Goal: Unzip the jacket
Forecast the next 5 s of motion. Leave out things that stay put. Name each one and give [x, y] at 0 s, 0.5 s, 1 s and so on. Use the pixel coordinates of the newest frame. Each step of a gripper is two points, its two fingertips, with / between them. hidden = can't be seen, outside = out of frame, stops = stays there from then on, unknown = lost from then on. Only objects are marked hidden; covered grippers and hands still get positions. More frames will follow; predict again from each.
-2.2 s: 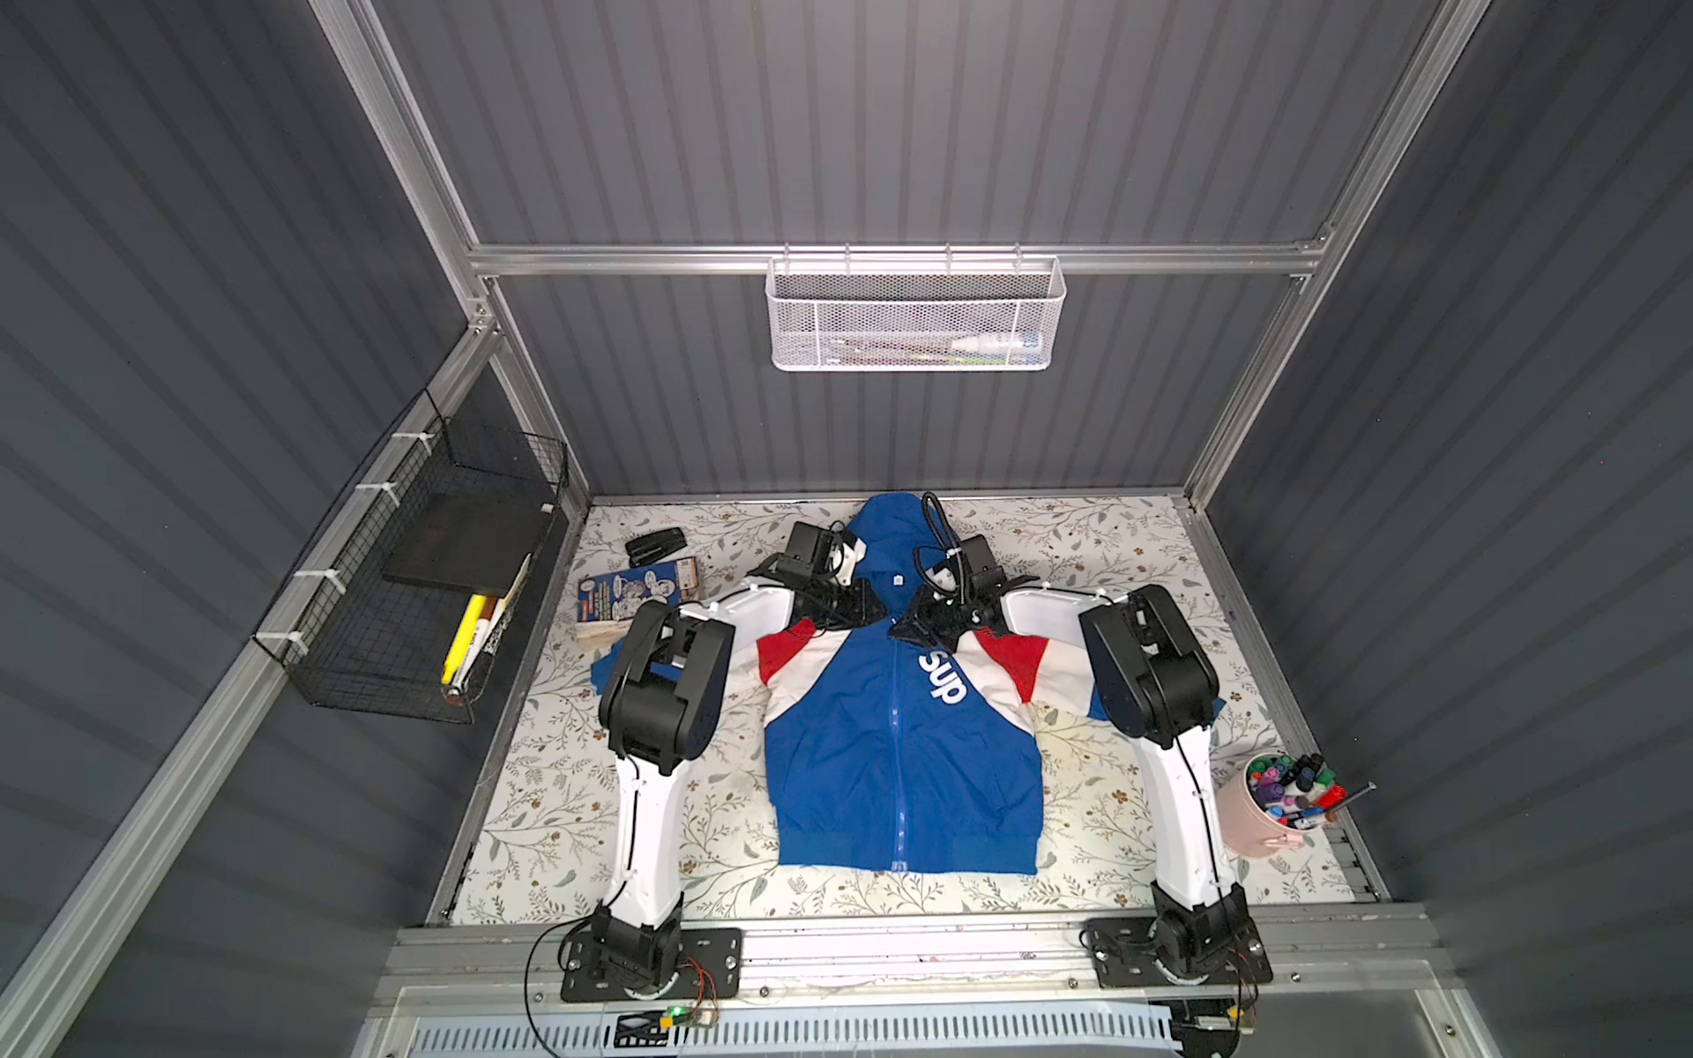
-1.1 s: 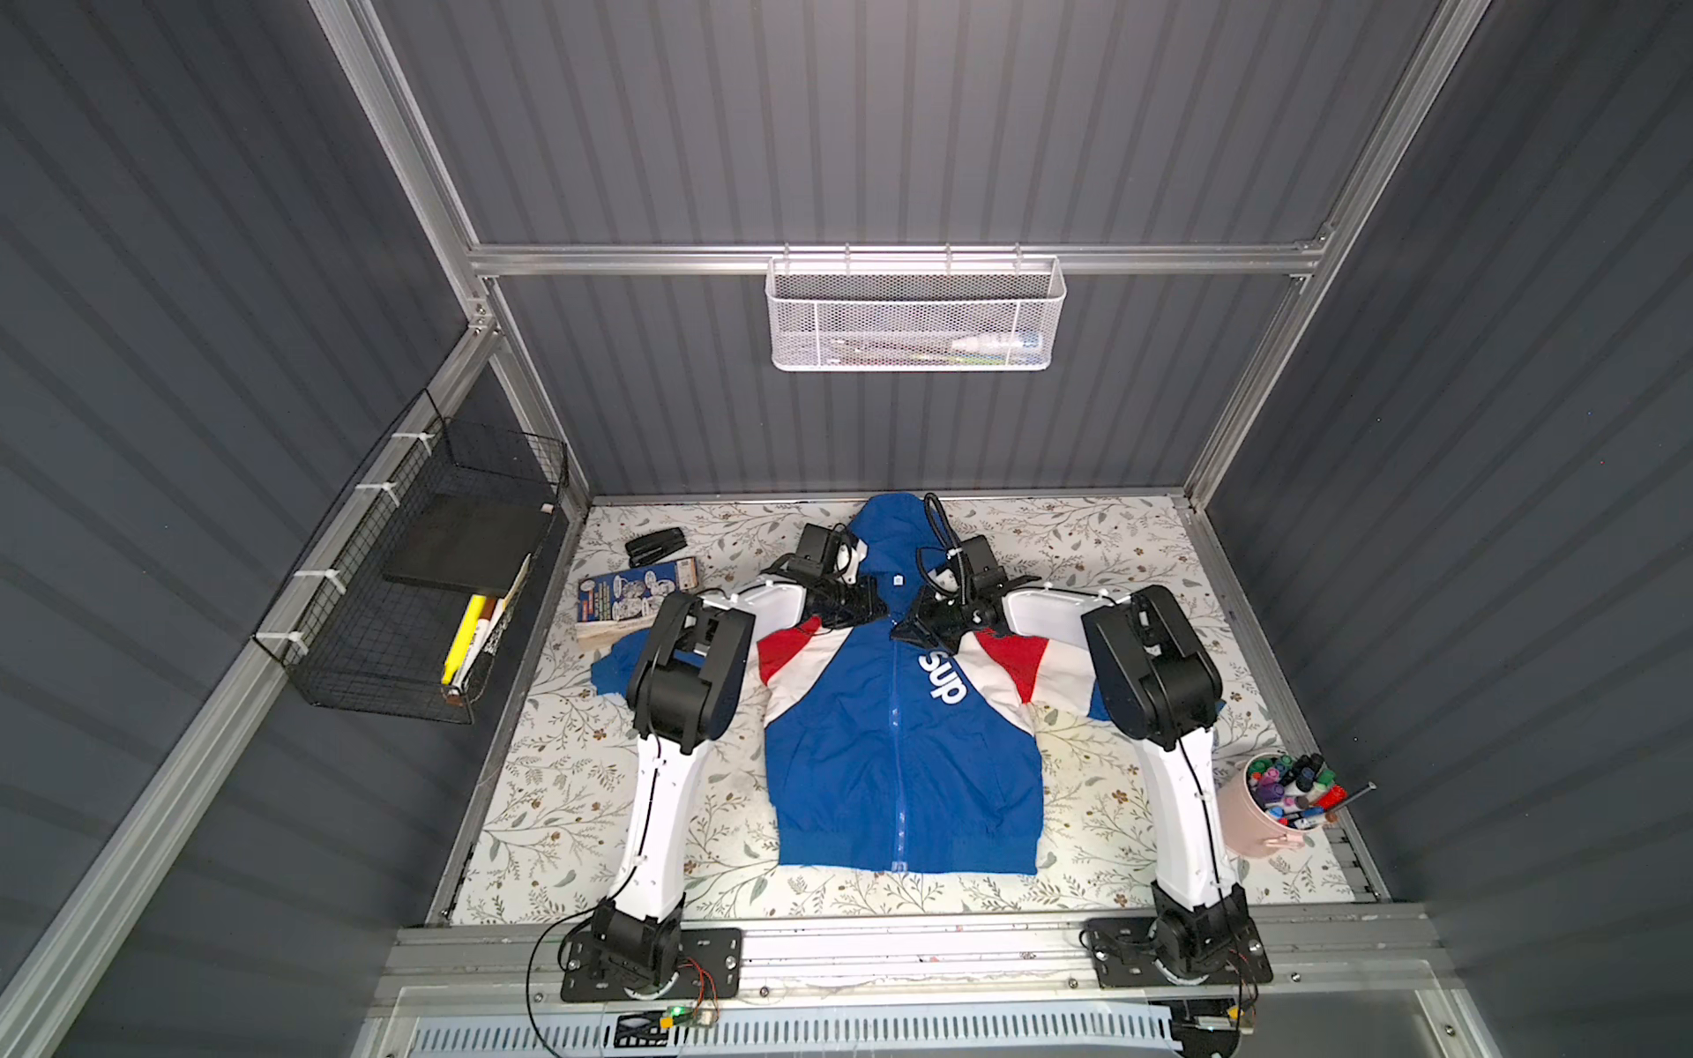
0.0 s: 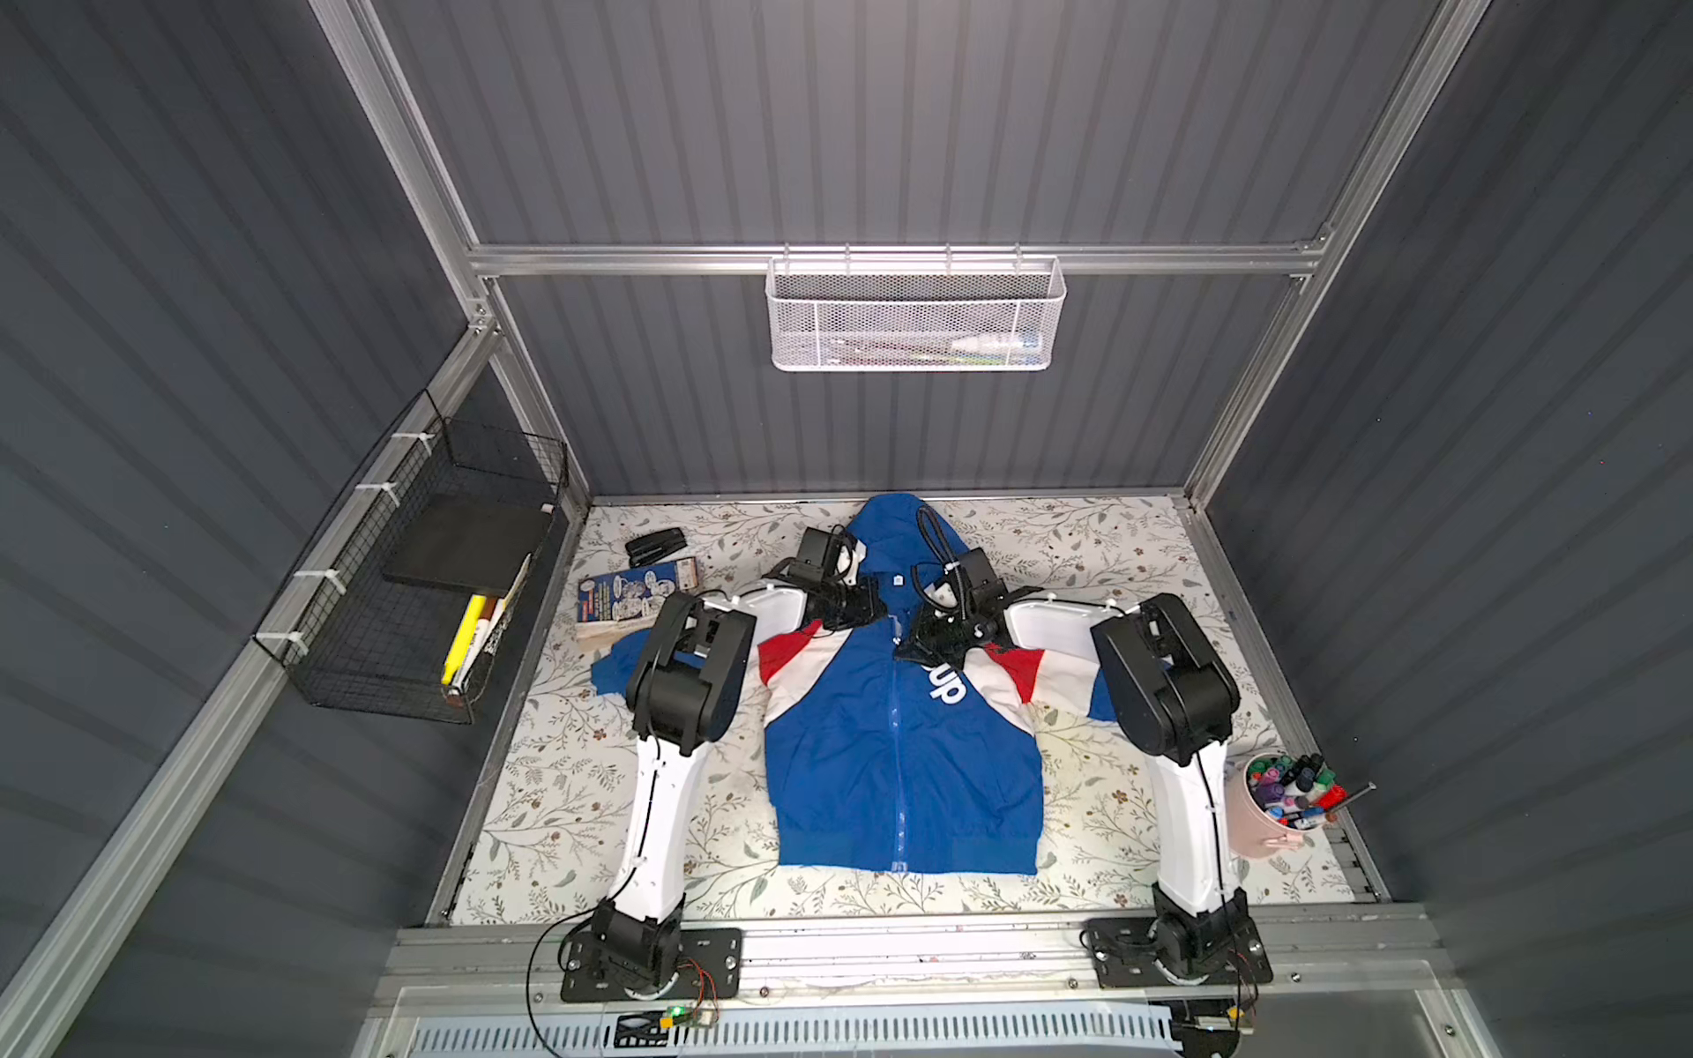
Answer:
right gripper: [899, 656]/[894, 648] [898, 672]/[893, 664] [895, 689]/[890, 681] [898, 710]/[893, 702] [903, 727]/[898, 719] [905, 739]/[900, 731] [914, 750]/[908, 742] [918, 770]/[913, 762] [920, 778]/[915, 770] [920, 789]/[915, 781] [924, 808]/[919, 800]

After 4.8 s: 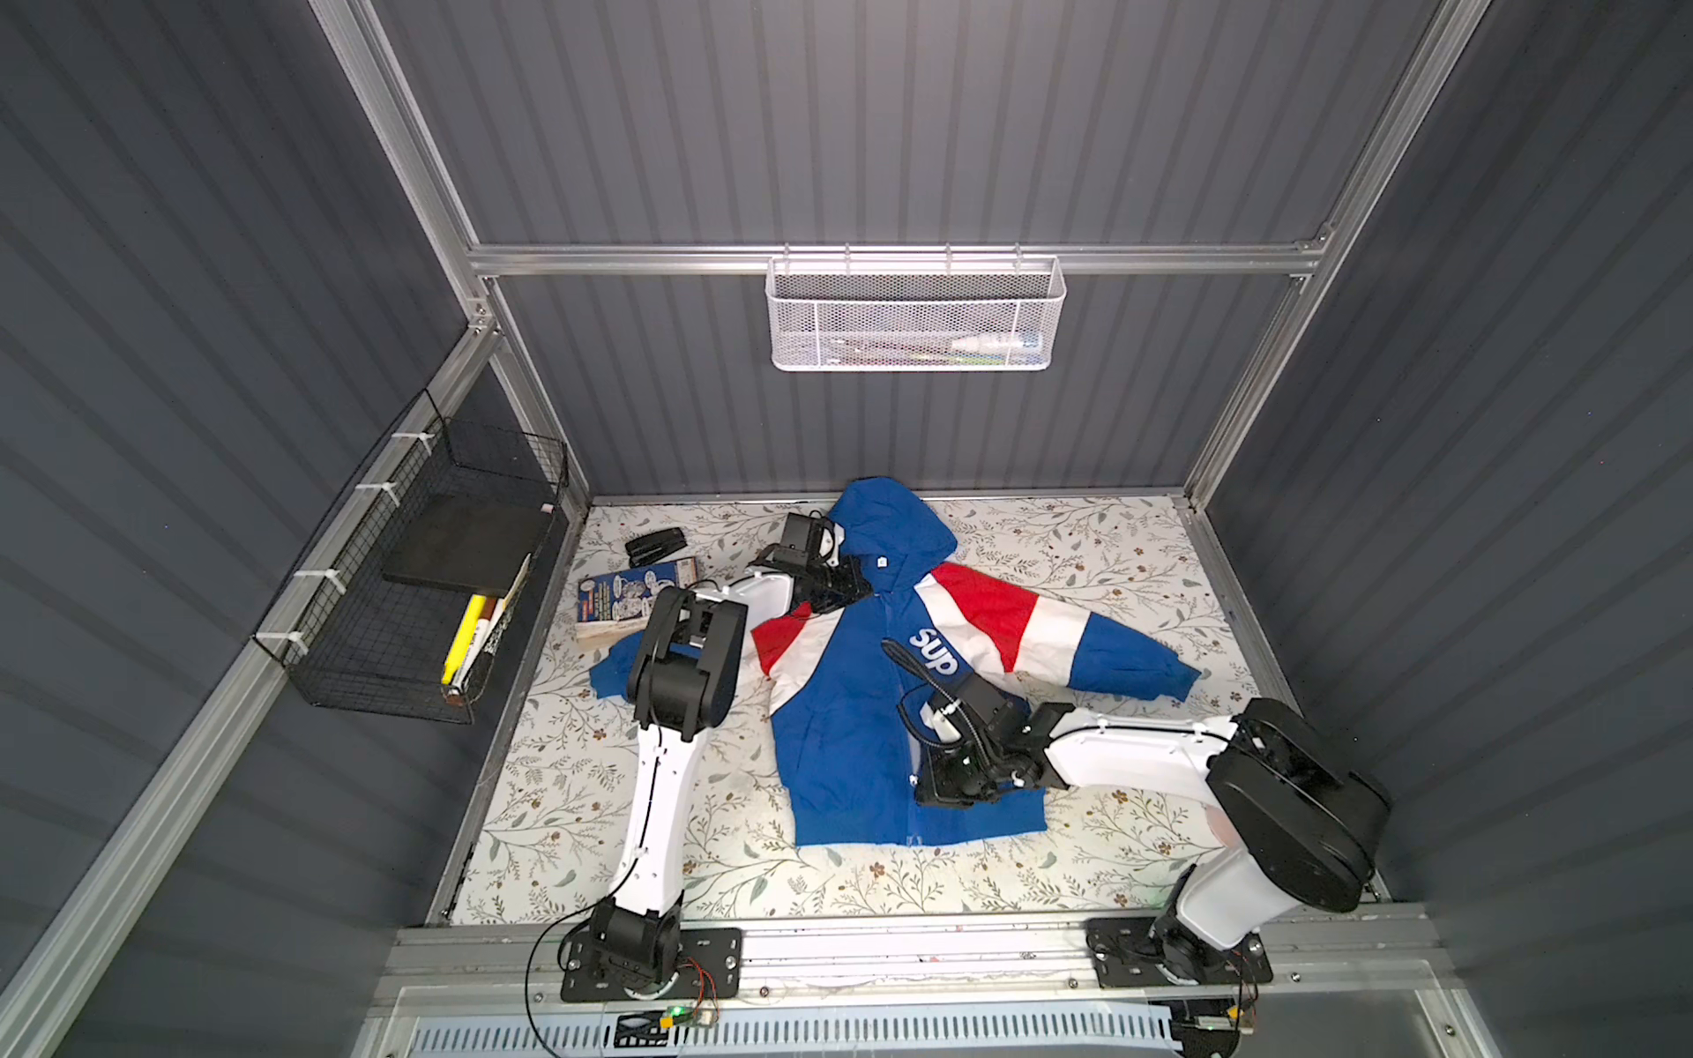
left gripper: [865, 595]/[870, 587] [865, 595]/[870, 587] [865, 595]/[870, 587] [865, 595]/[870, 587] [865, 595]/[870, 587] [862, 590]/[865, 582] [865, 571]/[870, 550] [823, 637]/[828, 614] [815, 763]/[824, 740] [812, 820]/[825, 803] [800, 822]/[810, 809]
right gripper: [920, 799]/[915, 791] [927, 818]/[922, 810] [930, 834]/[925, 826] [935, 848]/[929, 841] [942, 859]/[936, 852] [947, 868]/[942, 860] [952, 844]/[942, 828] [1000, 756]/[995, 735] [1012, 737]/[1007, 719] stops

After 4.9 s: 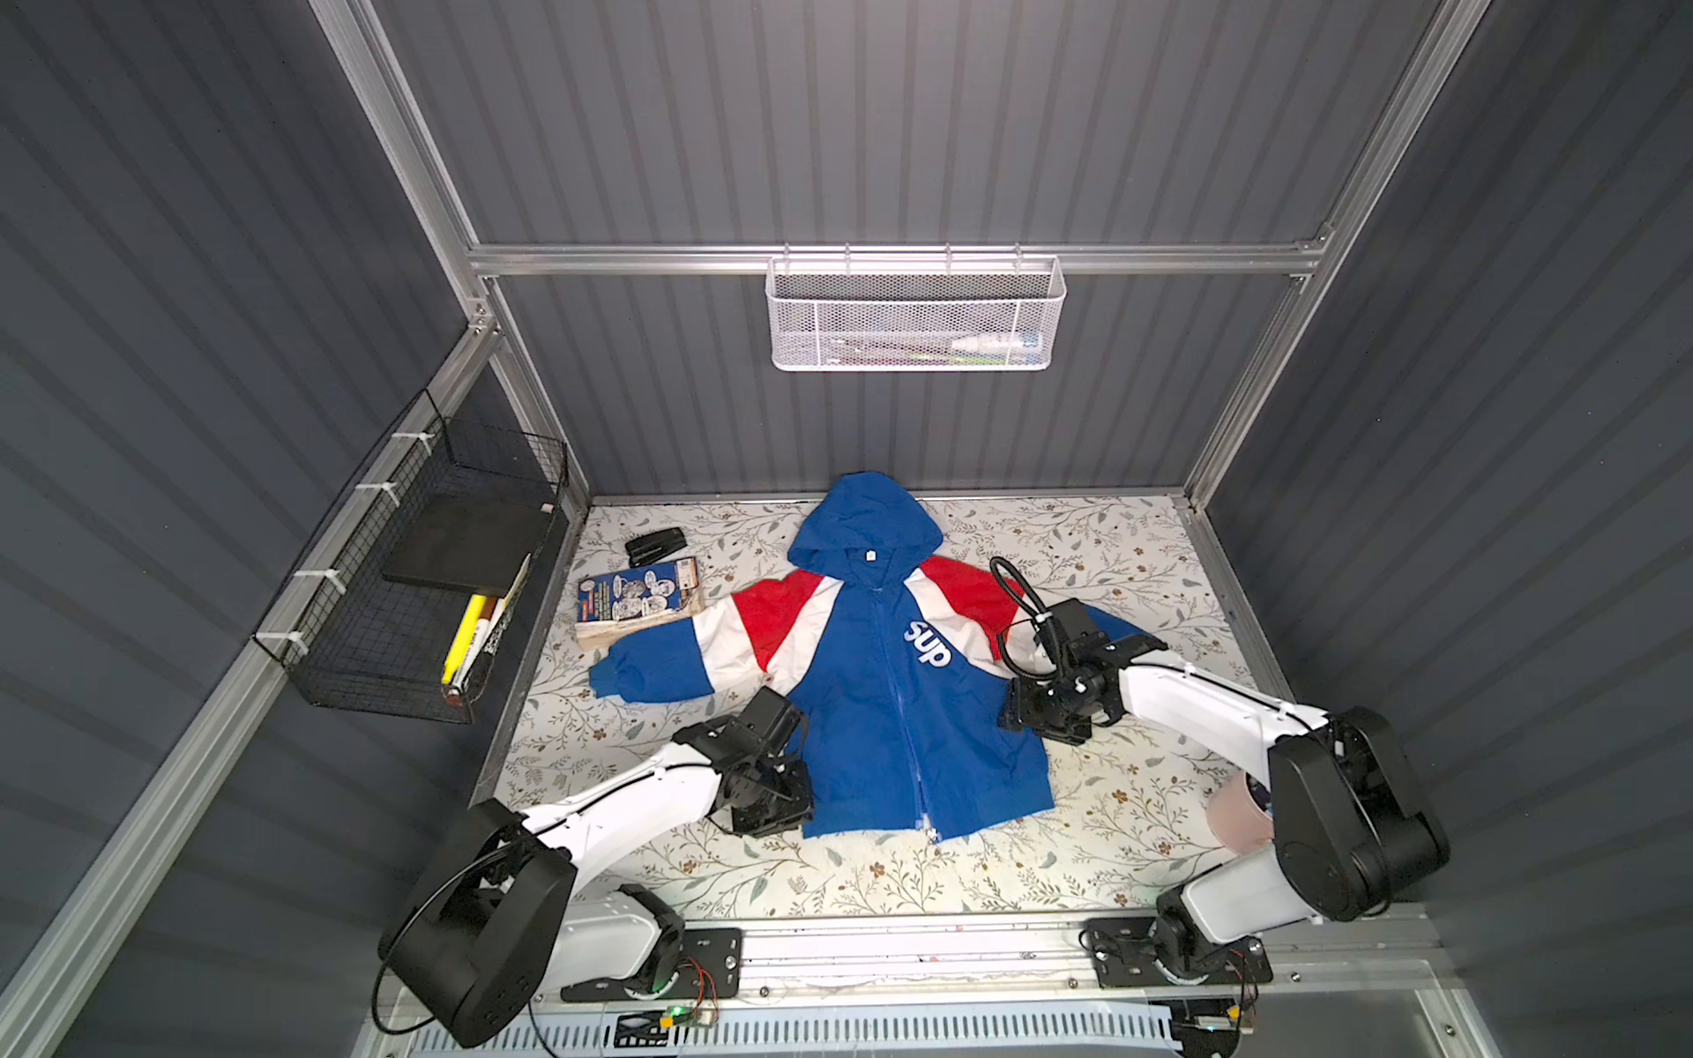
left gripper: [801, 823]/[812, 809] [793, 820]/[801, 809] [791, 818]/[799, 809] [791, 817]/[799, 809] [791, 817]/[799, 809] [791, 817]/[799, 809] [795, 808]/[804, 798] [813, 743]/[825, 725] [824, 625]/[832, 606] [804, 613]/[810, 594] [783, 602]/[789, 581]
right gripper: [1005, 730]/[1000, 717] [996, 721]/[991, 710] [1005, 703]/[1000, 690] [1021, 690]/[1013, 672] [971, 637]/[963, 620] [938, 605]/[933, 595] [958, 595]/[952, 583] [970, 604]/[962, 590] [981, 606]/[973, 590] [995, 606]/[987, 589] [1008, 606]/[1000, 588]

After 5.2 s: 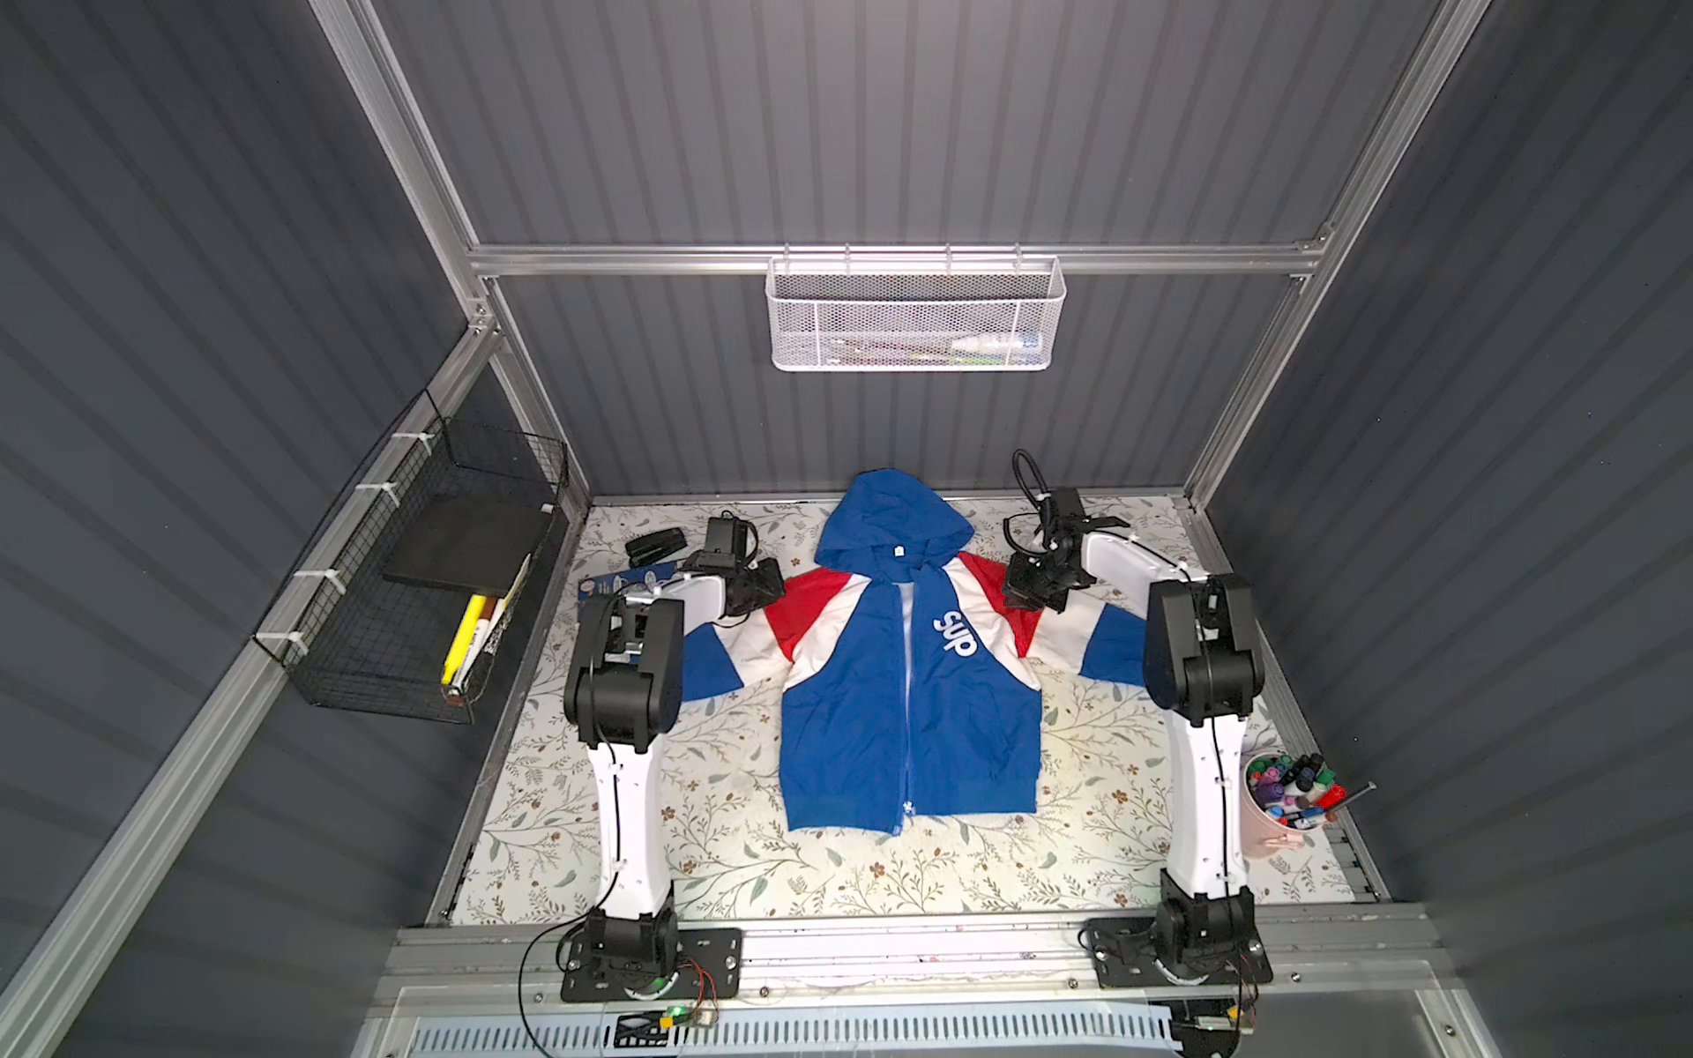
left gripper: [775, 598]/[780, 577] [804, 612]/[809, 594] [833, 627]/[839, 611] [818, 633]/[823, 622] [813, 631]/[818, 622] [818, 676]/[824, 666] [825, 734]/[833, 721] [818, 747]/[826, 736] [820, 738]/[828, 725] [783, 667]/[788, 643] [690, 660]/[703, 638]
right gripper: [1013, 606]/[1005, 587] [1006, 630]/[999, 614] [1000, 653]/[992, 640] [1015, 680]/[1007, 669] [1025, 687]/[1017, 677] [1018, 719]/[1012, 708] [1009, 759]/[1003, 746] [1013, 763]/[1005, 749] [1026, 759]/[1019, 743] [1079, 701]/[1069, 682] [1098, 678]/[1087, 658]

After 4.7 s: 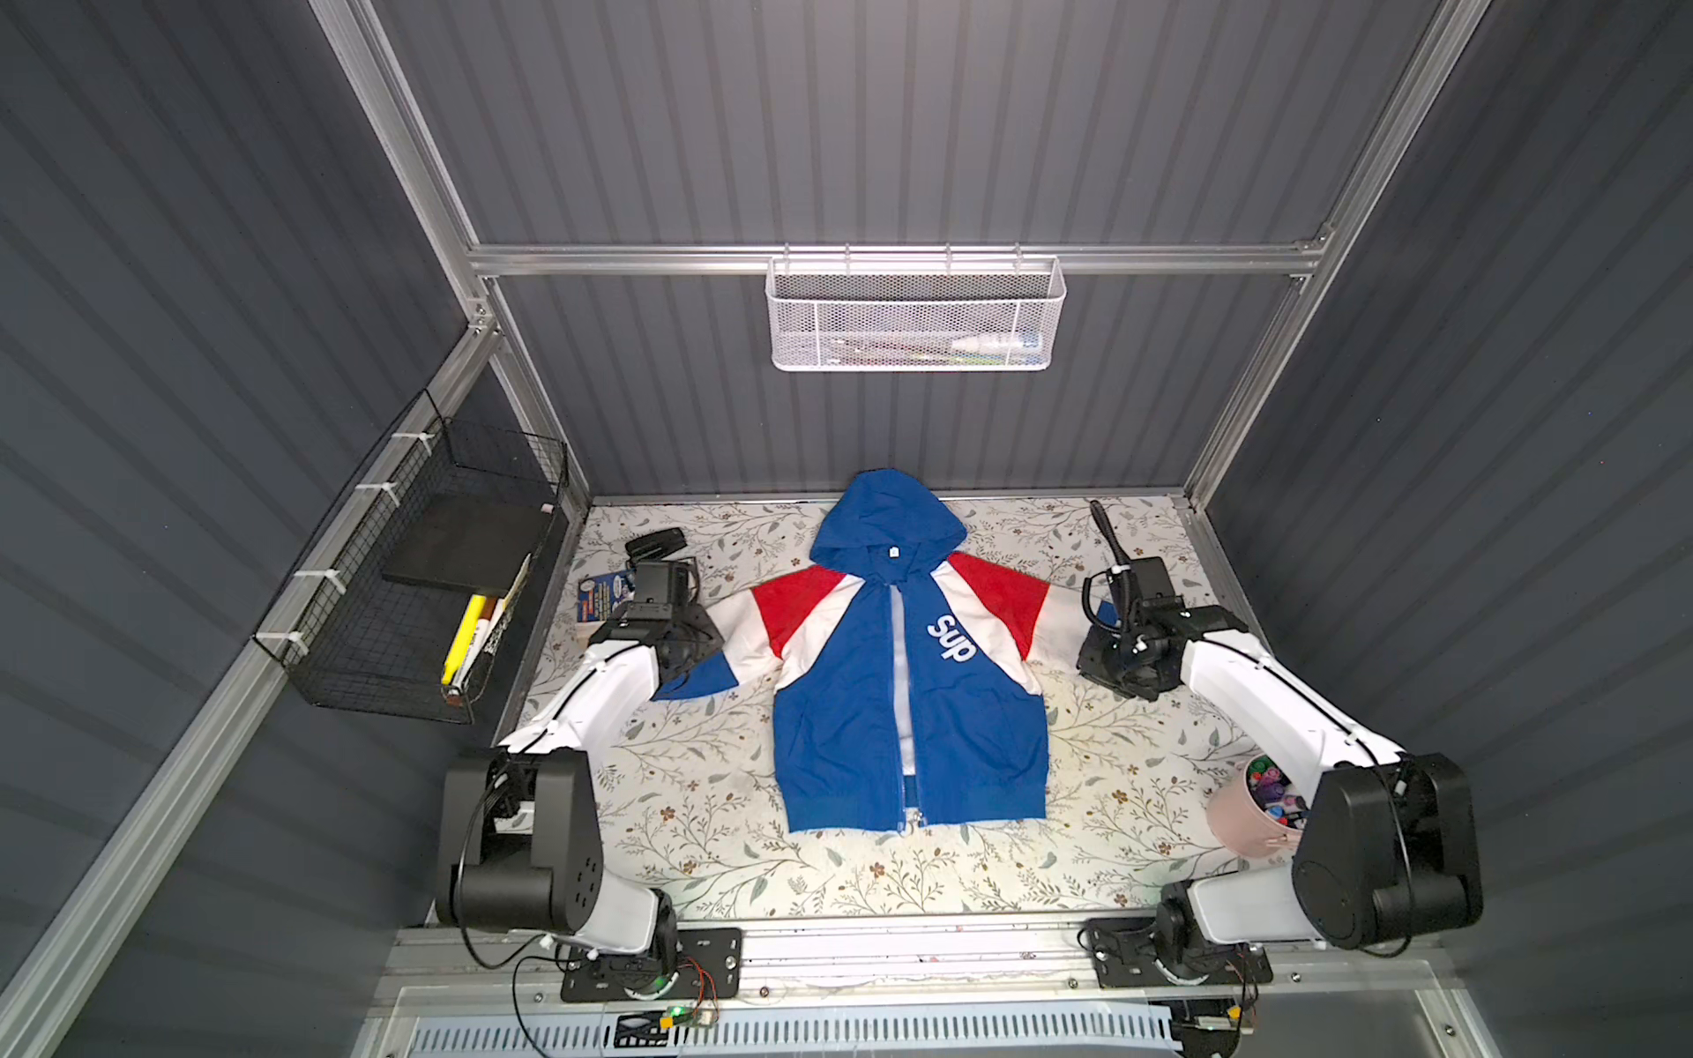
left gripper: [709, 659]/[720, 637] [673, 660]/[689, 639] [659, 661]/[677, 642] [659, 665]/[677, 646] [659, 664]/[675, 650] [656, 664]/[670, 653] [654, 666]/[669, 656] [666, 629]/[672, 607] [699, 587]/[696, 549] [710, 597]/[703, 545] [710, 644]/[700, 590]
right gripper: [1090, 680]/[1079, 661] [1105, 676]/[1094, 656] [1135, 663]/[1123, 641] [1148, 646]/[1135, 625] [1155, 642]/[1144, 625] [1167, 643]/[1157, 629] [1174, 645]/[1163, 632] [1153, 621]/[1144, 601] [1109, 603]/[1104, 573] [1100, 629]/[1102, 587] [1102, 655]/[1111, 610]

